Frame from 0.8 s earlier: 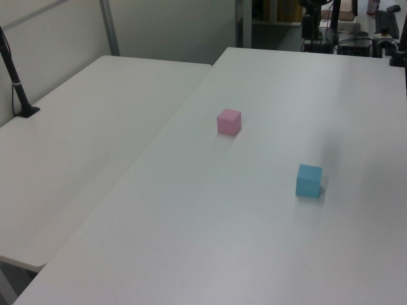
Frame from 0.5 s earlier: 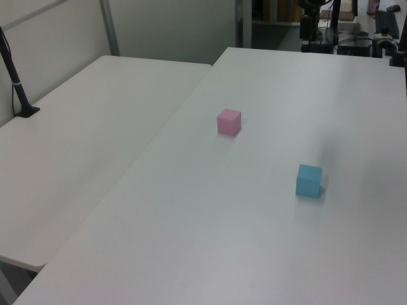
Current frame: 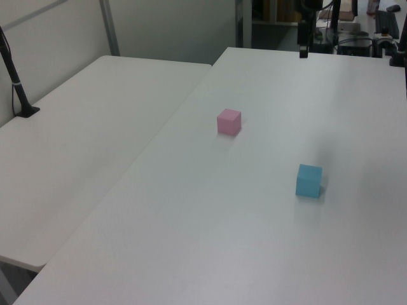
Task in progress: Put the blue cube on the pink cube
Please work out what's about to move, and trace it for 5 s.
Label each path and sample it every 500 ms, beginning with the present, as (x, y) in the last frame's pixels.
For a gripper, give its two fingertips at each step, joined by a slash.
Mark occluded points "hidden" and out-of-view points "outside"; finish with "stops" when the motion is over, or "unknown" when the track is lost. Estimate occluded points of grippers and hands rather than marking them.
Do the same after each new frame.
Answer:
blue cube: (309, 181) (309, 181) (309, 181) (309, 181) (306, 176) (299, 137) (278, 92) (251, 94) (236, 101) (233, 104) (232, 105)
gripper: (309, 48)/(304, 59) (305, 100)/(303, 115) (311, 150)/(311, 172) (310, 167)/(309, 190) (310, 175)/(310, 189) (301, 131)/(301, 142) (283, 76)/(281, 84) (252, 90)/(247, 98) (239, 94)/(233, 102) (237, 98)/(232, 106) (237, 99)/(231, 107)

